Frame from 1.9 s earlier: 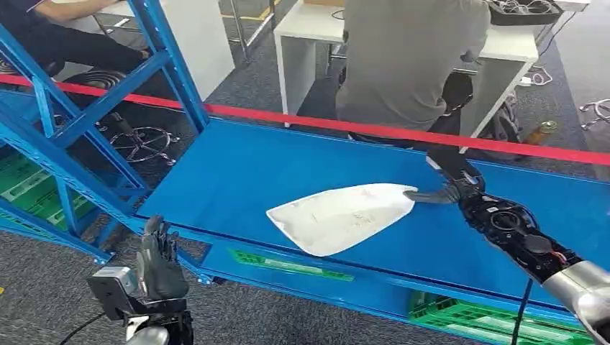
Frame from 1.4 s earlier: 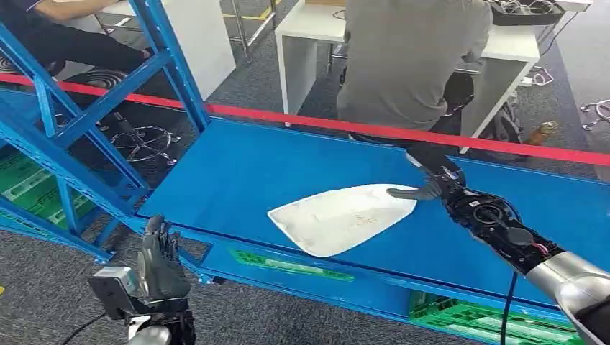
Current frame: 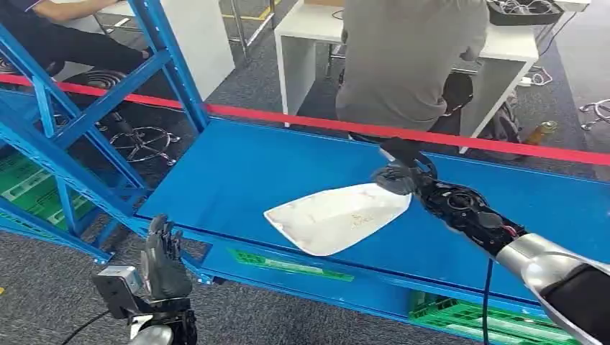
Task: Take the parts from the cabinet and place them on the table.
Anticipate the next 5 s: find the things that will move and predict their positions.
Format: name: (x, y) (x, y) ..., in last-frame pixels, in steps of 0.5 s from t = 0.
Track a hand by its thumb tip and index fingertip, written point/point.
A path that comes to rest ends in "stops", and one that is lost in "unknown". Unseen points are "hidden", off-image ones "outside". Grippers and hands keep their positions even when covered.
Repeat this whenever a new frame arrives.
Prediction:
right hand: (373, 177)/(380, 172) (373, 175)/(379, 177) (376, 172)/(380, 177) (365, 187)/(386, 157) (355, 195)/(378, 165) (346, 200)/(371, 169) (345, 204)/(364, 175) (349, 202)/(362, 182) (358, 196)/(364, 191) (352, 199)/(364, 182) (343, 202)/(359, 174)

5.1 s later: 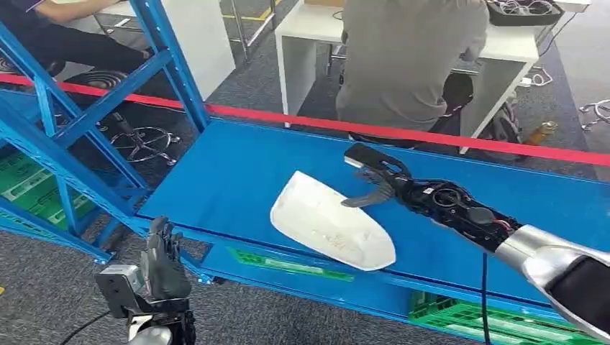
white plastic shell cover: (332, 223) (332, 223) (337, 221) (346, 217) (352, 213) (356, 209) (365, 206) (373, 192) (380, 175) (386, 161) (387, 156)
right hand: (341, 203)/(356, 174) (331, 203)/(346, 174) (327, 201)/(340, 176) (328, 197)/(338, 181) (331, 193)/(340, 182) (340, 187)/(350, 177) (354, 181)/(365, 171) (367, 162)/(380, 150) (380, 139)/(396, 126) (391, 119)/(409, 105) (395, 113)/(414, 98)

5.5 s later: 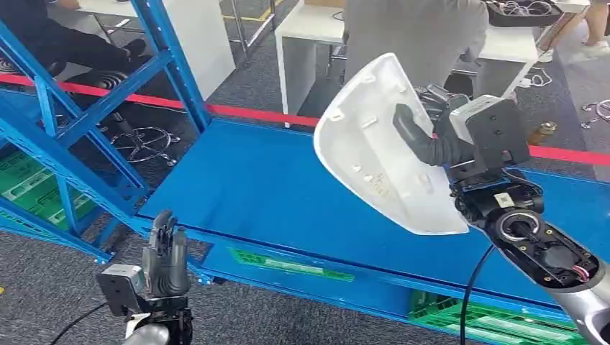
white plastic shell cover: (387, 152) (386, 154) (387, 159) (387, 163) (383, 162) (374, 172) (375, 184) (367, 188) (359, 193) (340, 196) (337, 202)
left hand: (181, 232)/(169, 212) (194, 236)/(168, 211) (199, 237)/(170, 211) (205, 237)/(171, 211) (203, 236)/(168, 211) (201, 233)/(166, 210) (211, 231)/(176, 205) (211, 229)/(177, 204) (211, 228)/(178, 202) (202, 228)/(168, 204) (210, 225)/(176, 200)
right hand: (398, 107)/(419, 91) (398, 109)/(419, 93) (397, 114)/(417, 98) (396, 118)/(416, 103) (394, 118)/(413, 102) (384, 129)/(400, 112) (385, 142)/(398, 124) (375, 146)/(386, 128) (365, 151)/(373, 133) (340, 154)/(346, 136) (335, 160)/(340, 142)

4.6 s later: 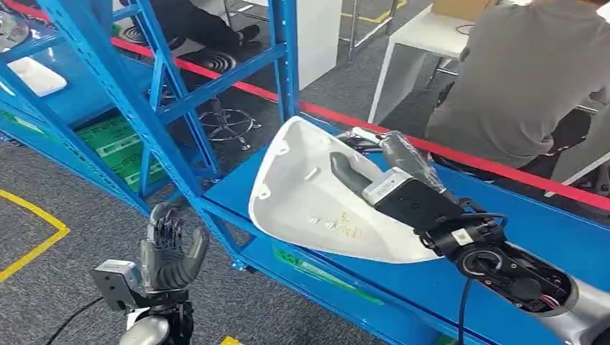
white plastic shell cover: (335, 196) (337, 204) (320, 204) (324, 205) (313, 206) (319, 207) (310, 208) (315, 209) (312, 210) (312, 211) (318, 213)
left hand: (200, 228)/(165, 205) (213, 224)/(179, 198) (205, 225)/(169, 201) (211, 224)/(174, 201) (204, 226)/(167, 202) (211, 224)/(174, 200) (200, 228)/(161, 205) (201, 226)/(163, 203) (199, 225)/(161, 201) (199, 226)/(161, 201) (203, 226)/(166, 199)
right hand: (335, 154)/(340, 136) (335, 162)/(340, 143) (315, 164)/(319, 144) (318, 164)/(322, 144) (304, 166)/(308, 146) (312, 167)/(316, 148) (299, 168)/(303, 148) (303, 170)/(307, 151) (301, 170)/(305, 151) (302, 172)/(307, 152) (309, 174)/(315, 155)

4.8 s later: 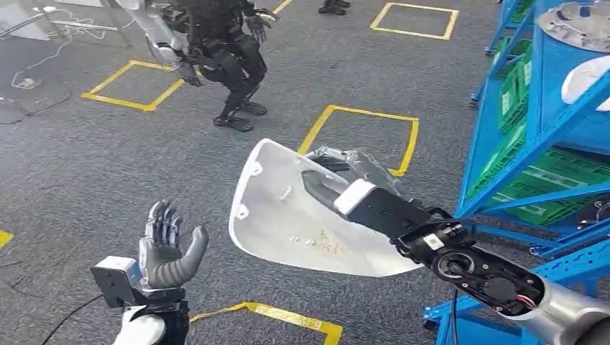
white plastic shell cover: (315, 213) (321, 213) (318, 215) (322, 214) (326, 211) (330, 206) (334, 200) (345, 198) (353, 199) stops
left hand: (200, 227)/(163, 200) (207, 224)/(172, 198) (200, 225)/(164, 200) (202, 229)/(167, 204) (202, 232)/(167, 207) (197, 235)/(161, 210) (192, 238)/(154, 213) stops
right hand: (305, 173)/(312, 154) (315, 174)/(320, 155) (309, 175)/(315, 157) (315, 174)/(321, 156) (321, 171)/(327, 153) (328, 165)/(335, 147) (335, 159)/(343, 140) (351, 154)/(360, 138) (359, 155)/(369, 139) stops

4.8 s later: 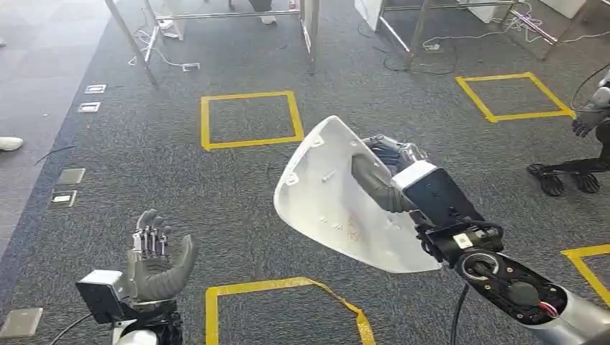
white plastic shell cover: (350, 200) (356, 200) (362, 201) (368, 201) (362, 200) (356, 200) (353, 199) (361, 199) (352, 197) stops
left hand: (189, 235)/(152, 211) (193, 234)/(157, 209) (196, 232)/(161, 207) (200, 231)/(166, 205) (195, 232)/(160, 206) (189, 233)/(154, 208) (187, 234)/(152, 208) (194, 231)/(159, 204) (188, 232)/(152, 206) stops
right hand: (356, 157)/(366, 140) (362, 158)/(373, 140) (369, 158)/(380, 141) (376, 158)/(387, 141) (369, 159)/(380, 141) (362, 159)/(373, 141) (360, 159)/(371, 141) (370, 158)/(382, 141) (360, 157)/(372, 139) stops

